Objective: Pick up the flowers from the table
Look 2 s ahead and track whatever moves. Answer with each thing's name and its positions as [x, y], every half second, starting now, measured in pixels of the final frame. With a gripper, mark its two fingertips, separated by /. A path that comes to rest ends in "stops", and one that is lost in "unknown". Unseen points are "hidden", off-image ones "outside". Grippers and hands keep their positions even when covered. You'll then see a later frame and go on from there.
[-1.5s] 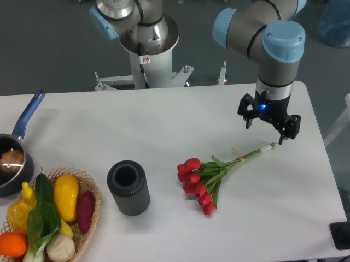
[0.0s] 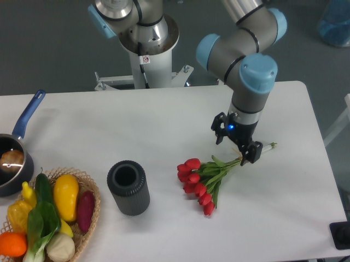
bunch of red tulips: [211, 176] [211, 176] [211, 177] [215, 176] [223, 173]
orange fruit: [12, 244] [10, 245] [4, 248] [1, 249] hidden
robot gripper: [218, 144]/[243, 165] [210, 156]/[231, 177] [210, 164]/[228, 181] [214, 167]/[228, 181] [223, 165]/[234, 175]

